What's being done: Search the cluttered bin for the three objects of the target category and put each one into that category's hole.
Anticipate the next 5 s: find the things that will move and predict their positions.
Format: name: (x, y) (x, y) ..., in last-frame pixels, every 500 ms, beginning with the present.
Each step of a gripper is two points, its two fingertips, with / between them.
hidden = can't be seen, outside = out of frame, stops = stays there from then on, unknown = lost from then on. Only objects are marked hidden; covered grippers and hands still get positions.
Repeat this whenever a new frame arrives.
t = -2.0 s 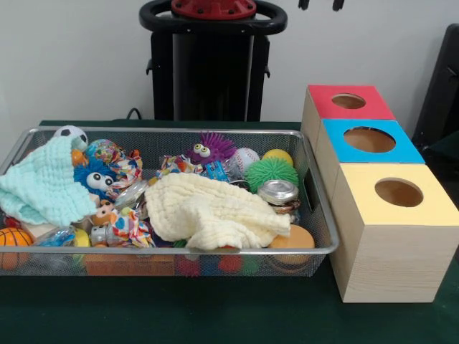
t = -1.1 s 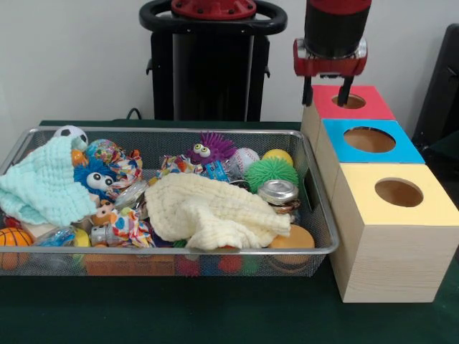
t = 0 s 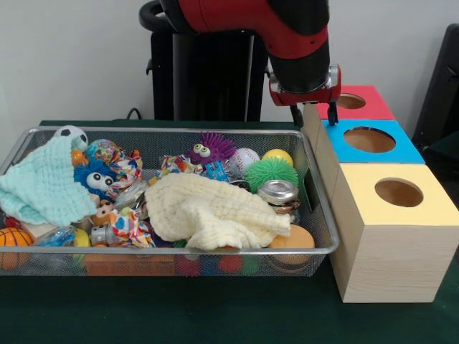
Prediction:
gripper: (326, 122)/(301, 125) (331, 117)/(307, 120) (331, 93)/(305, 97) (332, 98)/(303, 103) (322, 124)/(293, 128) (323, 129)/(292, 132) (286, 131)/(255, 133) (265, 131)/(235, 133) (280, 135)/(251, 137) (284, 136)/(256, 138) (281, 138)/(253, 141)

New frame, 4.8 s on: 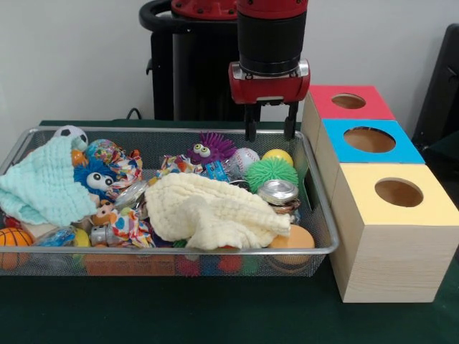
gripper: (282, 138)/(254, 140) (282, 139)/(254, 141) (292, 138)/(265, 141) (293, 140)/(267, 142) (293, 144)/(267, 147) (284, 157)/(259, 159) (273, 160)/(248, 163) (270, 161)/(244, 163) (261, 158)/(236, 160) (244, 159)/(218, 162) (219, 170)/(194, 172)

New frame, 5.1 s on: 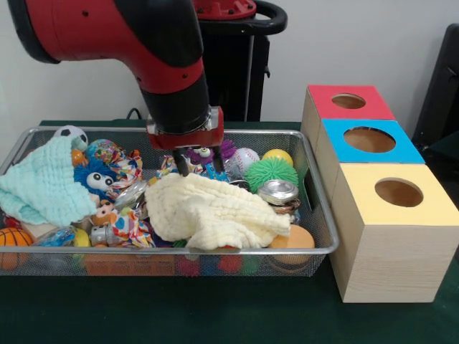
gripper: (210, 173)/(183, 176) (188, 178)/(159, 181) (177, 184)/(146, 186) (159, 200)/(126, 204) (106, 170)/(73, 176) (91, 106)/(59, 112) (138, 97)/(111, 104) (168, 125)/(143, 133) (180, 137)/(158, 147) (186, 153)/(165, 164) (180, 178)/(158, 189)

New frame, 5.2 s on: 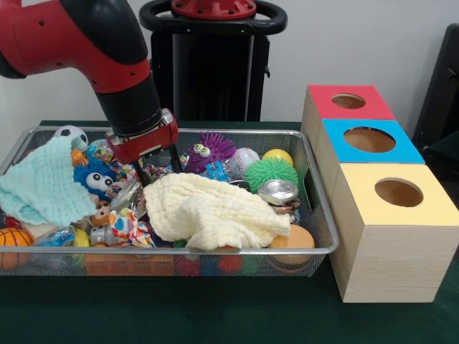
gripper: (176, 179)/(153, 190) (179, 180)/(157, 192) (186, 184)/(163, 196) (183, 197)/(159, 210) (159, 206)/(132, 218) (146, 188)/(119, 199) (153, 176)/(127, 187) (158, 179)/(133, 191) (161, 197)/(135, 210) (157, 210)/(132, 224) (145, 206)/(118, 218)

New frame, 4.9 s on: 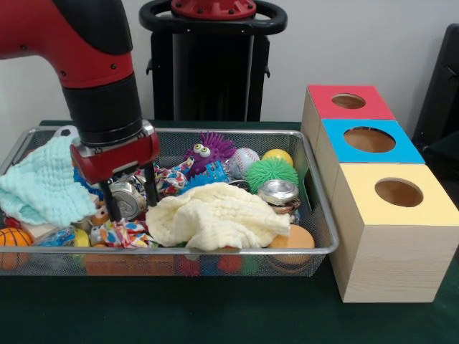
crushed silver can: (129, 199) (128, 199) (128, 199) (128, 199) (127, 199) (127, 199) (127, 198) (133, 198) (143, 197) (139, 192) (136, 188)
gripper: (149, 207)/(122, 220) (137, 202)/(109, 214) (135, 199)/(107, 210) (132, 214)/(105, 225) (144, 215)/(119, 227) (131, 175)/(108, 186) (83, 135)/(57, 142) (95, 166)/(73, 171) (154, 187)/(138, 195) (145, 185)/(127, 193) (143, 186)/(125, 194)

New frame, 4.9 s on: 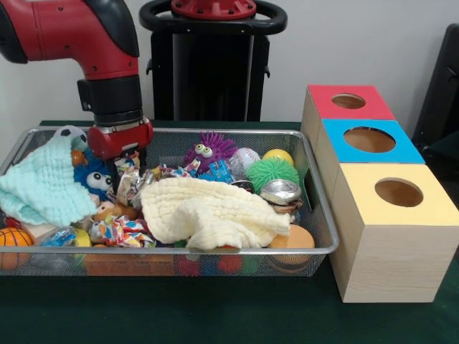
crushed silver can: (136, 188) (138, 191) (139, 195) (140, 197) (143, 201) (138, 201) (136, 202) (135, 201) (134, 201) (128, 201) (128, 201)
crumpled multicoloured paper: (176, 177) (173, 178) (171, 178) (171, 178) (172, 179) (173, 181) (169, 181) (168, 180) stops
gripper: (142, 186)/(124, 193) (157, 191)/(139, 200) (165, 197)/(147, 209) (164, 196)/(147, 209) (164, 196)/(146, 208) (170, 192)/(148, 200) (157, 198)/(134, 204) (153, 197)/(130, 203) (150, 200)/(126, 205) (137, 200)/(133, 201) (135, 200)/(135, 200)

